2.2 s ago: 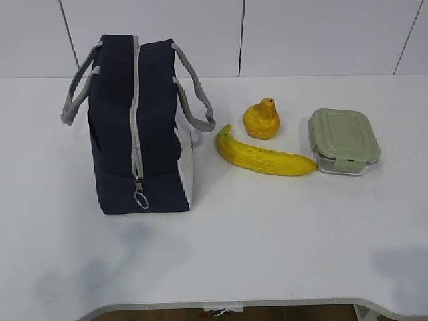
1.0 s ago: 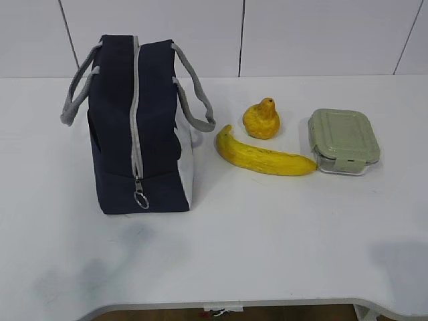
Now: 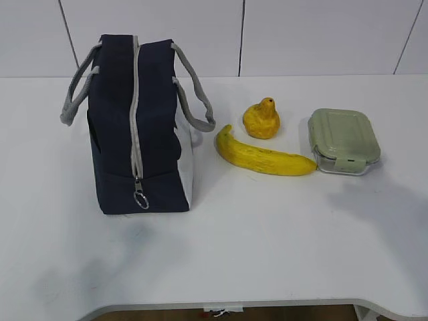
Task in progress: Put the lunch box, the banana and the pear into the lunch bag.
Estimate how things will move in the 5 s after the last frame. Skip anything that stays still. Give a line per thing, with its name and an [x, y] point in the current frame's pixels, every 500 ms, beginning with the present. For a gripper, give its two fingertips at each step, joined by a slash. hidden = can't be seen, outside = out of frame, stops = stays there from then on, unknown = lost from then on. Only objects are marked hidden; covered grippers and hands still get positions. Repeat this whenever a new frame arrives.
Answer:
robot's right gripper: outside outside [410, 106]/outside [408, 96]/[420, 115] [394, 111]/[402, 129] [391, 120]/[400, 138] [386, 118]/[397, 139] [365, 124]/[376, 144] [350, 133]/[361, 153] [350, 132]/[360, 152] [351, 133]/[359, 149]

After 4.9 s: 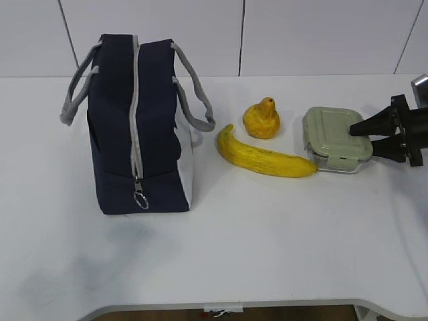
lunch box with green lid: [337, 139] [337, 139] [337, 139] [346, 132] [360, 106] [356, 47] [286, 21] [220, 15] [181, 24] [157, 44] [165, 68]
robot's left gripper: outside outside outside outside outside outside outside/[22, 69] [71, 77]/[96, 64] [100, 98]/[107, 94] [100, 107]/[102, 106] [94, 92]/[95, 91]
robot's right gripper: [351, 133]/[359, 149] [351, 134]/[359, 149] [351, 134]/[358, 149] [358, 133]/[367, 149] [374, 102]/[385, 118] [380, 28]/[387, 50] [308, 1]/[314, 27] outside/[247, 21] outside/[210, 23] [178, 34]/[192, 58] [187, 68]/[203, 84]

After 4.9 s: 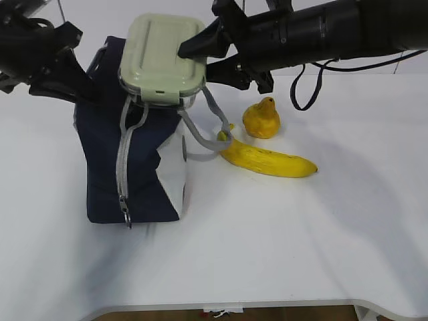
navy lunch bag: [134, 133] [134, 130] [134, 128] [139, 128] [138, 132] [131, 142] [132, 146] [130, 147] [127, 147] stops
lunch box with green lid: [163, 61] [171, 88] [172, 90] [170, 101] [164, 117] [145, 139] [145, 147] [140, 150] [136, 154] [132, 157] [131, 157]
robot's left gripper: [97, 99]/[98, 98] [102, 83]/[103, 83] [115, 73]/[117, 72] [135, 73]/[136, 72] [116, 102]/[117, 101] [100, 120]/[101, 120] [102, 126]/[103, 126] [101, 128]/[102, 128] [96, 127]/[97, 127] [92, 127]/[93, 127] [92, 127]/[93, 127]
robot's right gripper: [184, 56]/[199, 75] [187, 80]/[203, 94] [187, 83]/[204, 96] [170, 93]/[189, 98] [161, 113]/[181, 115] [138, 133]/[158, 132] [141, 144]/[162, 143] [135, 138]/[164, 136] [157, 116]/[186, 110] [172, 86]/[204, 81] [220, 96]/[252, 85]

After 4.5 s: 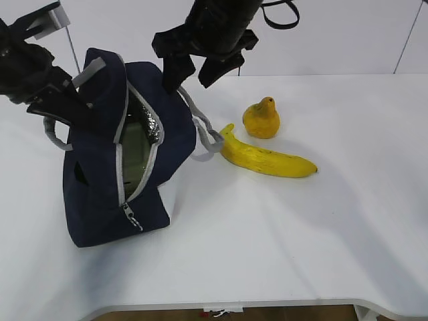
yellow banana: [264, 159] [264, 159] [264, 159] [264, 159] [264, 158] [264, 157] [264, 157] [261, 155] [248, 139] [234, 124] [208, 77]
robot's right gripper: [171, 88]/[202, 83] [219, 94]/[251, 83] [232, 121]/[260, 106] [243, 150]/[268, 134] [245, 161]/[269, 146] [244, 158]/[265, 141] [244, 165]/[262, 147] [244, 169]/[260, 152] [246, 160]/[256, 151] [217, 128]/[229, 121] [194, 65]/[209, 63]

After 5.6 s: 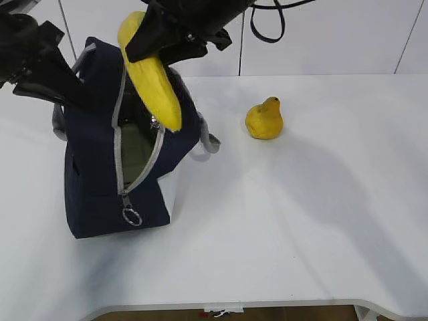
navy lunch bag: [125, 140] [127, 138] [126, 136] [118, 140] [109, 144] [108, 145] stops
lunch box with green lid: [131, 156] [130, 158] [128, 160] [120, 162] [115, 162] [113, 162] stops
yellow banana: [148, 74] [145, 100] [139, 125] [124, 131] [114, 157] hidden hidden hidden hidden hidden hidden
robot's left gripper: [87, 104]/[88, 104] [91, 97]/[93, 97] [84, 91]/[85, 91] [71, 100]/[72, 100] [62, 105]/[63, 105] [58, 107]/[60, 107] [57, 108]/[59, 108] [56, 109]/[57, 109] [54, 110]/[55, 110] stops
robot's right gripper: [134, 55]/[151, 62] [124, 83]/[139, 91] [135, 129]/[150, 131] [121, 143]/[146, 145] [138, 81]/[165, 78] [217, 58]/[247, 54] [256, 75]/[284, 73] [259, 100]/[284, 98] [258, 104]/[283, 103] [259, 109]/[281, 108] [264, 110]/[277, 110]

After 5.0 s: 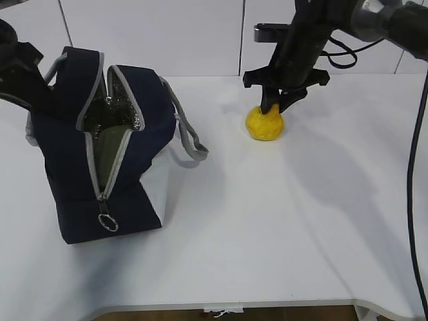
navy lunch bag: [106, 145] [104, 143] [108, 142] [115, 138] [116, 137] [116, 137] [124, 134] [145, 126] [202, 128] [213, 131] [214, 132]
lunch box with green lid: [111, 162] [110, 162] [113, 161] [119, 160] [120, 160] [120, 160] [127, 158] [144, 154] hidden hidden hidden
yellow pear: [265, 121] [233, 58] [153, 36] [132, 85] [126, 128] [125, 134] [133, 133] [155, 128] [207, 117] [221, 114] [221, 113]
robot's left gripper: [52, 111]/[53, 111] [52, 107]/[53, 107] [63, 102]/[65, 102] [74, 95]/[76, 95] [74, 96]/[75, 95] [72, 97]/[73, 97] [71, 97]/[73, 97] [104, 83]/[105, 82] [157, 97]/[159, 96] [168, 104]/[178, 97] [130, 79]/[142, 66]
robot's right gripper: [264, 109]/[277, 108] [239, 43]/[252, 47] [165, 17]/[179, 26] [136, 76]/[150, 81] [135, 78]/[165, 85] [158, 87]/[186, 88] [167, 102]/[177, 102] [207, 76]/[208, 76] [245, 62]/[246, 62] [249, 66]/[258, 63] [232, 24]/[265, 21]

